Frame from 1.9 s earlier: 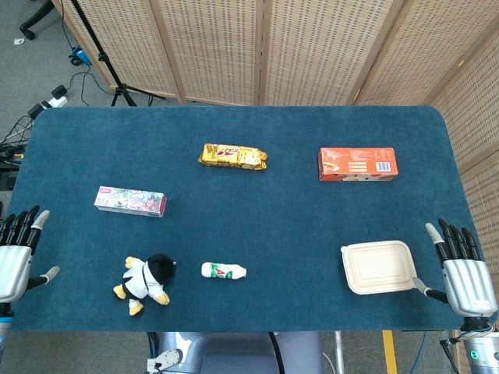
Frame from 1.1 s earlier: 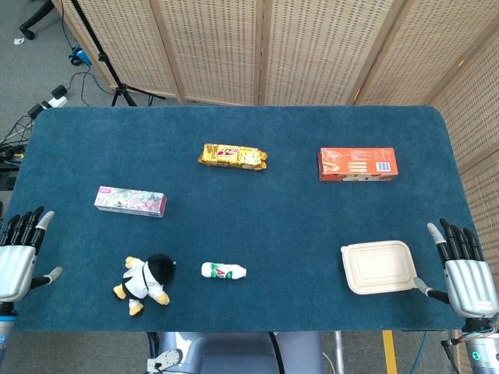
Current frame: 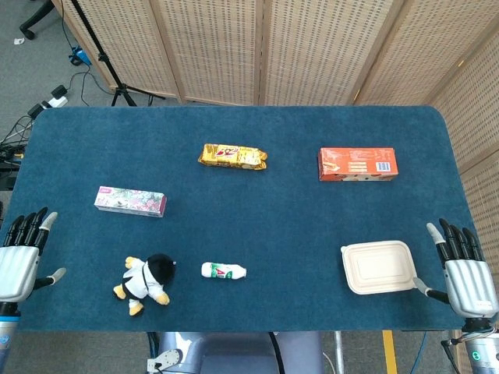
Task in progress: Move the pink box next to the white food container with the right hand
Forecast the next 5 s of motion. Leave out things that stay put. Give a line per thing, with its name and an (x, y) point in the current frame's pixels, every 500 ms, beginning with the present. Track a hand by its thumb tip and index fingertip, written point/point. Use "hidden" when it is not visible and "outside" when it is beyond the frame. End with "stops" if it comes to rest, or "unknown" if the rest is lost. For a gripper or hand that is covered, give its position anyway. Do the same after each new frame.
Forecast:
pink floral box: (130, 202) (130, 202) (130, 202) (130, 202) (130, 202) (130, 202) (130, 202) (130, 202) (141, 204) (154, 208) (163, 211)
left hand: (65, 270)/(57, 213) (75, 266)/(58, 209) (78, 248)/(58, 197) (76, 231)/(54, 188) (85, 228)/(65, 188) (95, 225)/(76, 187) (103, 222)/(84, 184) (113, 223)/(96, 187) (127, 227)/(112, 189) (137, 234)/(124, 194) (144, 240)/(133, 199)
right hand: (413, 278)/(428, 224) (412, 278)/(424, 224) (410, 278)/(422, 224) (408, 279)/(419, 225) (406, 280)/(415, 226) (403, 280)/(412, 227) (402, 280)/(410, 227) (400, 281)/(407, 228) (398, 282)/(404, 229) (396, 283)/(401, 229) (395, 283)/(399, 230)

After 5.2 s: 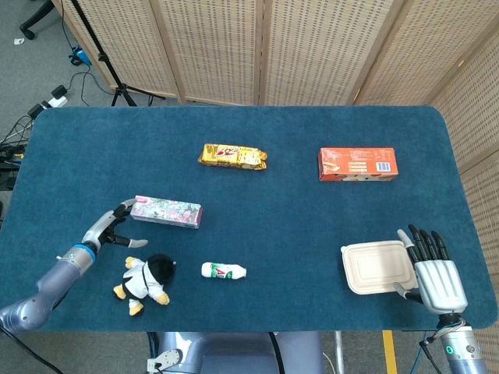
pink floral box: (166, 212) (187, 217) (204, 222) (221, 228) (235, 233) (246, 236) (252, 238) stops
left hand: (147, 242)/(136, 200) (165, 249)/(156, 205) (181, 253)/(174, 209) (197, 259)/(192, 214) (211, 264)/(206, 218) (221, 267)/(217, 219) (228, 266)/(224, 218) (202, 249)/(198, 198) (153, 230)/(151, 174) (128, 242)/(129, 187) (121, 255)/(122, 201)
right hand: (395, 283)/(398, 230) (394, 283)/(398, 230) (394, 283)/(398, 230) (394, 283)/(398, 230) (394, 283)/(399, 229) (394, 283)/(397, 230) (393, 284)/(397, 231) (392, 284)/(395, 231) (390, 282)/(392, 230) (387, 278)/(390, 227) (379, 274)/(381, 224)

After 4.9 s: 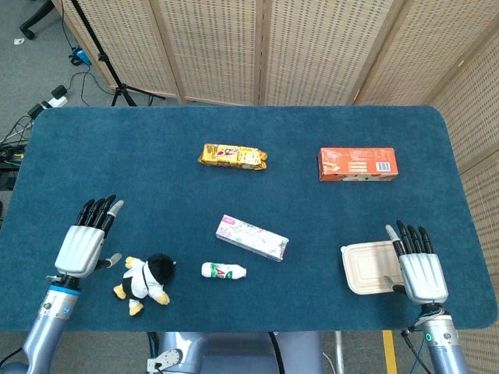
left hand: (121, 255)/(122, 201) (120, 253)/(119, 200) (119, 254)/(119, 199) (119, 253)/(117, 198) (117, 252)/(114, 196) (115, 252)/(112, 196) (114, 251)/(110, 195) (114, 251)/(109, 195) (114, 251)/(110, 195) stops
right hand: (384, 277)/(387, 226) (358, 265)/(359, 214) (321, 259)/(319, 207) (302, 260)/(299, 209) (296, 267)/(292, 216) (282, 271)/(277, 220) (271, 270)/(264, 221) (265, 264)/(256, 216) (263, 257)/(253, 209) (260, 250)/(250, 202) (256, 245)/(247, 197)

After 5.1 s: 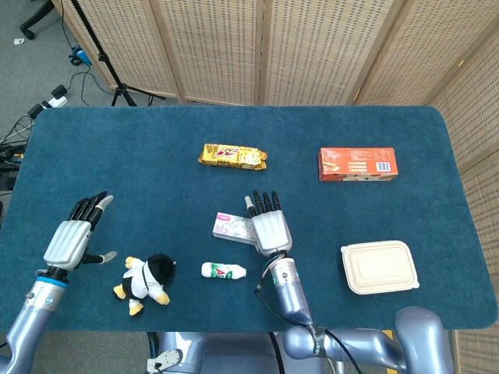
pink floral box: (248, 231) (246, 227) (244, 223) (243, 219) stops
right hand: (256, 245)/(246, 196) (252, 242)/(242, 194) (249, 236)/(239, 189) (249, 231)/(240, 184) (251, 233)/(239, 187) (257, 238)/(243, 195) (257, 243)/(245, 203) (247, 253)/(234, 217) (232, 254)/(218, 221) (222, 257)/(207, 224) (213, 260)/(197, 228)

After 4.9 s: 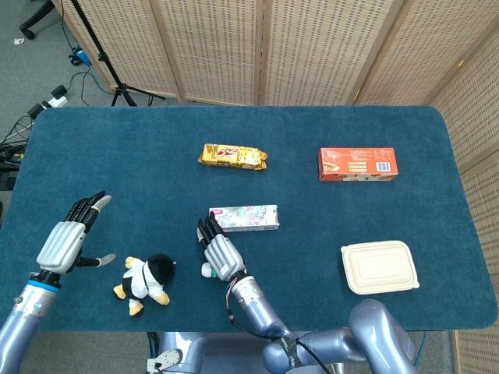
pink floral box: (243, 218) (243, 218) (245, 218) (260, 217) (276, 219) (283, 221) (293, 219) (304, 216) (314, 215) (325, 214) (335, 213)
right hand: (213, 260)/(197, 228) (213, 257)/(198, 225) (219, 248)/(205, 214) (233, 242)/(221, 208) (247, 240)/(236, 206) (254, 235)/(244, 201) (264, 228)/(255, 194) (278, 222)/(270, 188) (288, 220)/(281, 186) (300, 217)/(293, 183) (311, 216)/(305, 181)

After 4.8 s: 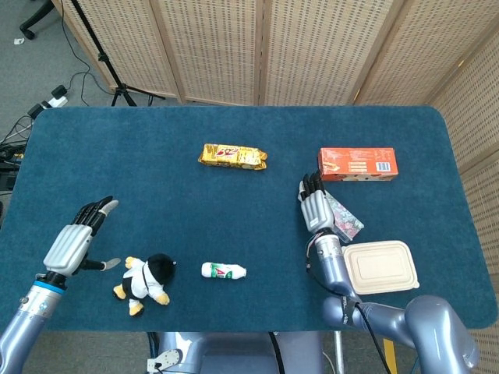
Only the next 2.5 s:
pink floral box: (332, 213) (340, 213) (347, 212) stops
right hand: (307, 216)/(301, 182) (317, 215)/(311, 181) (323, 214)/(318, 181) (303, 209)/(296, 173) (307, 221)/(294, 175) (342, 236)/(340, 196)

